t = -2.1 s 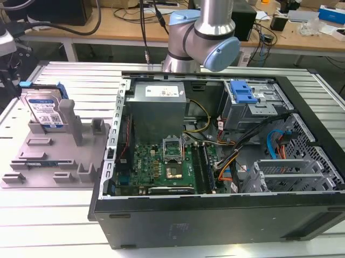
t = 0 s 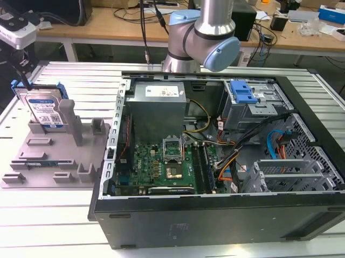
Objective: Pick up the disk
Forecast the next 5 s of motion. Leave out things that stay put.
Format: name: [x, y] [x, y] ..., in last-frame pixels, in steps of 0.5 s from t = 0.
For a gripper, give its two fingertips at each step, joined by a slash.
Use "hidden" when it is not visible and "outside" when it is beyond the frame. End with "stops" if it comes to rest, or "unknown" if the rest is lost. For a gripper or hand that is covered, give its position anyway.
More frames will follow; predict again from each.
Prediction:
gripper: [30, 89]/[1, 100] [29, 89]/[3, 102] [29, 90]/[5, 104] [29, 90]/[7, 106] [29, 90]/[9, 107] [29, 90]/[11, 107] [28, 90]/[13, 107] [28, 90]/[16, 107] [28, 90]/[17, 106] [29, 88]/[19, 104] [29, 86]/[19, 100]

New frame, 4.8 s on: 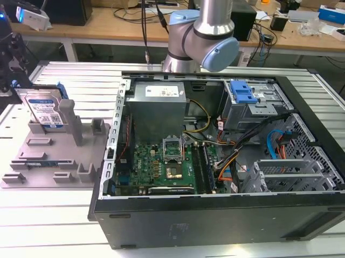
gripper: [30, 88]/[19, 103] [29, 83]/[19, 97] [28, 79]/[19, 91] [28, 77]/[19, 89] [29, 76]/[19, 89] [29, 76]/[20, 89] [30, 77]/[20, 89] [30, 78]/[21, 90] [29, 81]/[22, 90] [29, 83]/[22, 90] [29, 84]/[22, 91]

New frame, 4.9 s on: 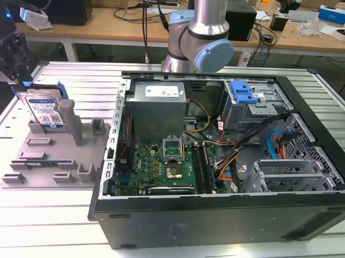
gripper: [29, 84]/[22, 91] [29, 85]/[23, 92] [29, 86]/[23, 92] [29, 87]/[24, 93] [29, 88]/[24, 95] [30, 89]/[25, 96] [30, 90]/[25, 97] [30, 91]/[26, 98] [31, 92]/[26, 98] stops

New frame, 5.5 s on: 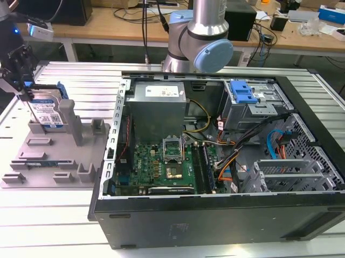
hard disk in blue caddy: [44, 108] [44, 108] [44, 108] [44, 108] [44, 108] [44, 108] [44, 108] [44, 106] [43, 103] [38, 94] [33, 85]
gripper: [31, 94]/[28, 101] [31, 95]/[28, 100] [31, 95]/[28, 100] [31, 95]/[28, 100] [31, 95]/[28, 100] [31, 95]/[28, 100] [31, 95]/[28, 101] [30, 94]/[27, 99] [28, 90]/[25, 96] [22, 79]/[19, 85] [16, 68]/[13, 74]

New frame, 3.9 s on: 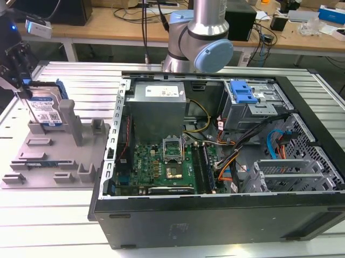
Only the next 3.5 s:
hard disk in blue caddy: [44, 105] [39, 96] [34, 87] [29, 77] [25, 68] [20, 58] [16, 49] [13, 39]
gripper: [29, 92]/[26, 98] [23, 81]/[20, 87] [17, 70]/[14, 76] [11, 59]/[8, 65] [6, 48]/[2, 54] [3, 37]/[0, 43] [1, 25]/[0, 31] [0, 13]/[0, 20]

